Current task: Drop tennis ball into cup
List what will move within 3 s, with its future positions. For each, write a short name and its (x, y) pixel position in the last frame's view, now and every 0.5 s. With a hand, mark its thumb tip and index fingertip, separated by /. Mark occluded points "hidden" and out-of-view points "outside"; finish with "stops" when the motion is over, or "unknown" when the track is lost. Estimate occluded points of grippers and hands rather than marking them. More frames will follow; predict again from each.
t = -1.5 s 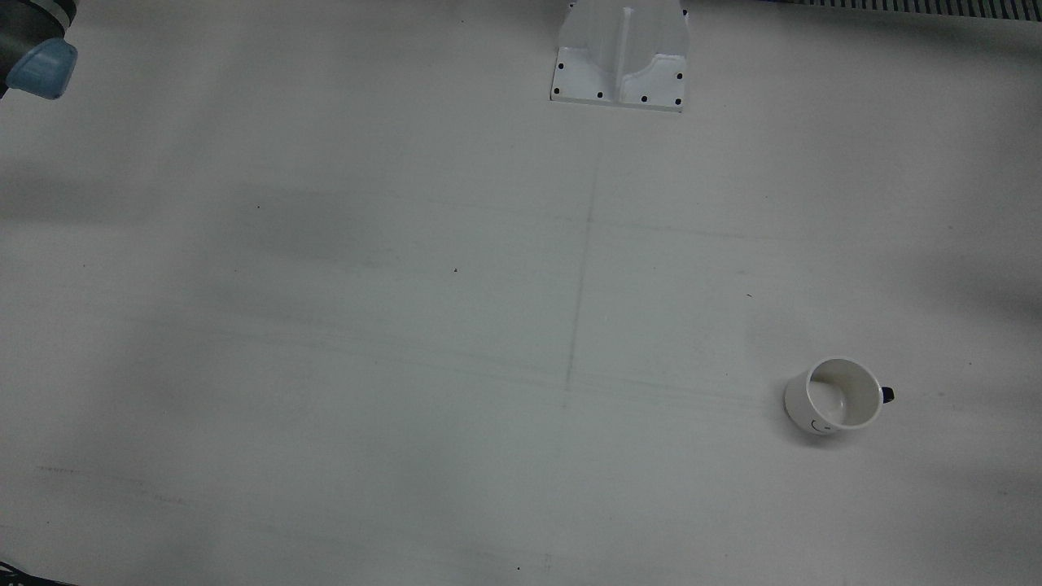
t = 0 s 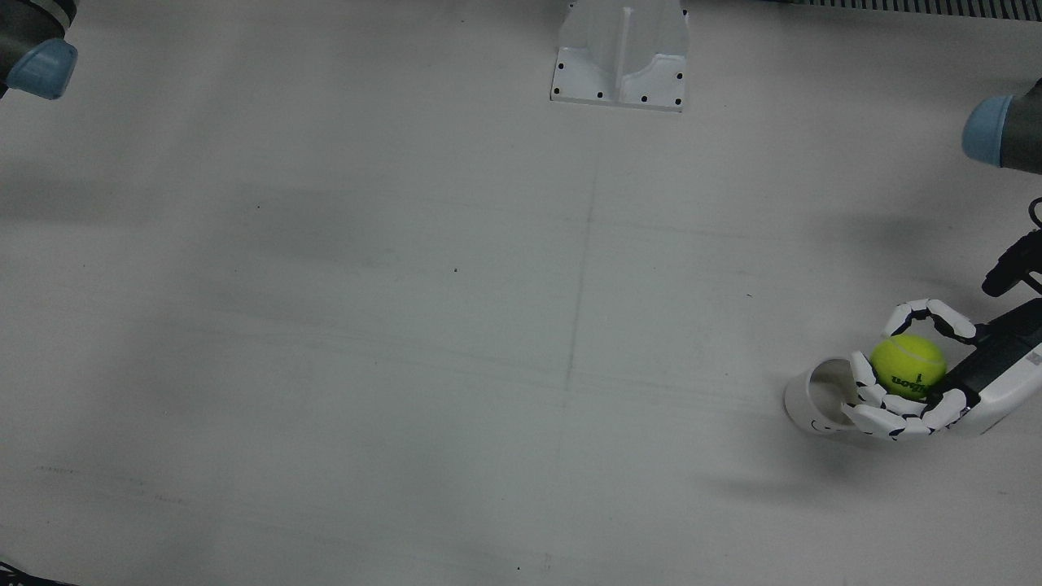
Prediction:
yellow tennis ball: (907, 368) (906, 372) (901, 378) (876, 388) (850, 399) (838, 403) (831, 404)
robot hand: (887, 334)/(856, 355) (886, 338)/(843, 382) (888, 342)/(834, 404) (905, 345)/(847, 407) (921, 347)/(860, 409) outside outside

